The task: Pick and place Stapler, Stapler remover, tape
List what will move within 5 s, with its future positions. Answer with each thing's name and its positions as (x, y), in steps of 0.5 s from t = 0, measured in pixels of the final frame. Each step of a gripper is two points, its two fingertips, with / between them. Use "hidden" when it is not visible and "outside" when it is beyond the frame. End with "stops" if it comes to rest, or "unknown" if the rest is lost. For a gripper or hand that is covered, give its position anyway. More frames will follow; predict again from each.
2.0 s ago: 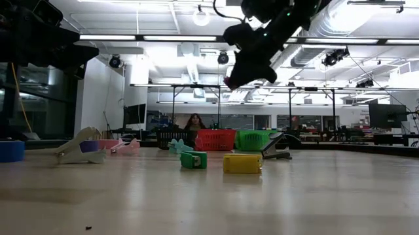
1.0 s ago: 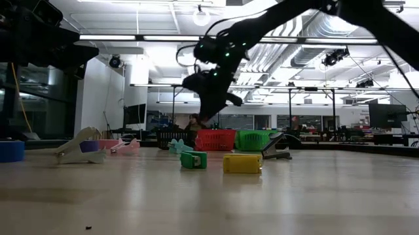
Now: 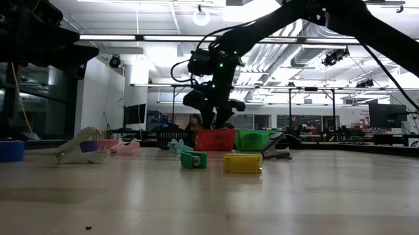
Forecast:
dark red staple remover: (198, 144) (198, 144) (198, 144) (198, 144) (198, 144) (198, 144) (198, 144) (198, 144) (197, 144) (194, 142) (200, 124)
robot's right gripper: (205, 132)/(214, 131) (199, 114)/(209, 112) (192, 118)/(206, 117) (194, 141)/(209, 142) (193, 143)/(207, 144) (193, 143)/(207, 144) (189, 148)/(203, 148) (191, 150)/(201, 151) (193, 151)/(199, 152) (189, 145)/(194, 145) (196, 124)/(200, 125)

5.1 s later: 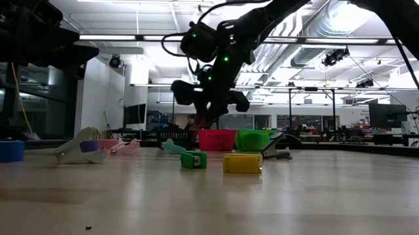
dark red staple remover: (201, 122) (211, 125) hidden hidden hidden hidden hidden hidden hidden hidden hidden
robot's right gripper: (197, 123)/(202, 124) (206, 125)/(211, 126) (205, 126)/(214, 127) (208, 107)/(217, 108) (245, 105)/(244, 105) (262, 104)/(258, 103) (277, 120)/(271, 119) (260, 118)/(252, 116) (267, 142)/(254, 137) (274, 162)/(261, 156) (279, 162)/(270, 159)

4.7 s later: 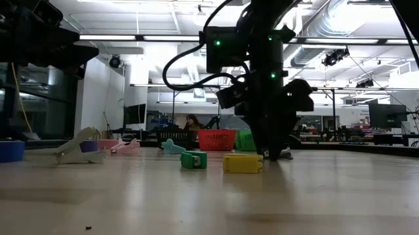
black staple remover: (277, 148) (284, 148) (285, 148) (216, 104) (158, 64) (145, 37) (134, 22) (115, 22) (118, 32) (121, 35) (124, 38)
robot's left gripper: (97, 54)/(79, 40) (97, 54)/(79, 40) (97, 54)/(79, 40) (97, 54)/(79, 40) (96, 44)/(79, 26) (95, 43)/(77, 23) (94, 32)/(75, 11) (101, 41)/(86, 25) (109, 46)/(89, 27) (117, 46)/(98, 27) (126, 43)/(111, 24)
robot's right gripper: (277, 163)/(265, 158) (279, 162)/(273, 160) (272, 159)/(271, 159) (202, 124)/(203, 124) (144, 53)/(145, 54) (133, 25)/(135, 26) (121, 1)/(123, 3) outside (105, 7)/(107, 9) (111, 16)/(113, 17) (111, 17)/(113, 18)

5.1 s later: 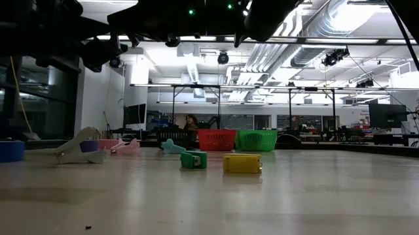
black staple remover: (124, 38) (124, 39) (126, 45) (130, 64) (136, 80) (156, 105) (173, 125) hidden hidden hidden hidden
robot's left gripper: (127, 45)/(112, 26) (130, 41)/(119, 27) (127, 40)/(125, 37) (131, 63)/(131, 61) (131, 78)/(132, 77) (158, 96)/(159, 96) (173, 125)/(175, 125) (172, 125)/(176, 125) (169, 118)/(174, 119) (150, 111)/(154, 109) (131, 107)/(134, 104)
robot's right gripper: (111, 17)/(113, 18) (111, 18)/(113, 19) (113, 22)/(115, 24) (126, 25)/(138, 31) (191, 49)/(205, 46) (186, 56)/(201, 53) (192, 69)/(206, 65) (188, 79)/(203, 76) (178, 101)/(189, 97) (184, 128)/(189, 125) (182, 142)/(186, 138)

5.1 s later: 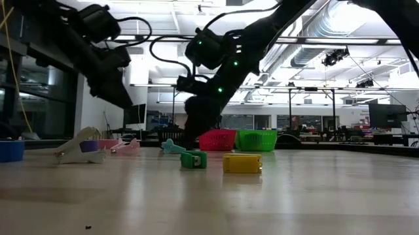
teal staple remover: (173, 147) (173, 147) (173, 147) (173, 147) (173, 147) (173, 147) (173, 147) (173, 144) (173, 139) (173, 134) (175, 123)
robot's left gripper: (127, 107)/(131, 104) (116, 110)/(119, 105) (137, 102)/(139, 98) (155, 118)/(158, 119) (173, 117)/(171, 122) (179, 122)/(177, 124) (177, 135)/(172, 138) (175, 148)/(170, 151) (170, 151)/(167, 152) (165, 146)/(165, 146) (182, 101)/(183, 102)
robot's right gripper: (181, 144)/(185, 139) (176, 142)/(181, 139) (202, 125)/(207, 124) (250, 113)/(250, 113) (268, 111)/(266, 112) (283, 115)/(279, 117) (283, 115)/(279, 117) (280, 113)/(277, 115) (280, 112)/(277, 115) (279, 112)/(278, 116) (274, 108)/(276, 114)

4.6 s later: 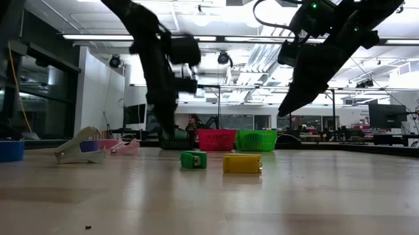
teal staple remover: (174, 133) (175, 120) (176, 112) (176, 121) (176, 127) hidden hidden hidden hidden hidden hidden
yellow stapler: (242, 163) (242, 163) (242, 163) (242, 163) (242, 163) (242, 163) (242, 163) (242, 163) (240, 163) (230, 143) (216, 109)
robot's left gripper: (171, 134)/(171, 134) (182, 102)/(184, 103) (175, 120)/(177, 120) (172, 126)/(176, 127) (171, 126)/(177, 128) (171, 127)/(178, 128) (171, 127)/(177, 128) (171, 127)/(177, 128) (171, 125)/(177, 126) (169, 107)/(174, 105) (159, 92)/(158, 83)
robot's right gripper: (278, 111)/(278, 116) (272, 107)/(274, 113) (262, 97)/(266, 104) (260, 94)/(263, 102) (264, 84)/(264, 94) (270, 104)/(261, 113) (250, 158)/(245, 151) (248, 174)/(247, 168) (242, 170)/(243, 167) (227, 148)/(228, 147) (215, 110)/(217, 110)

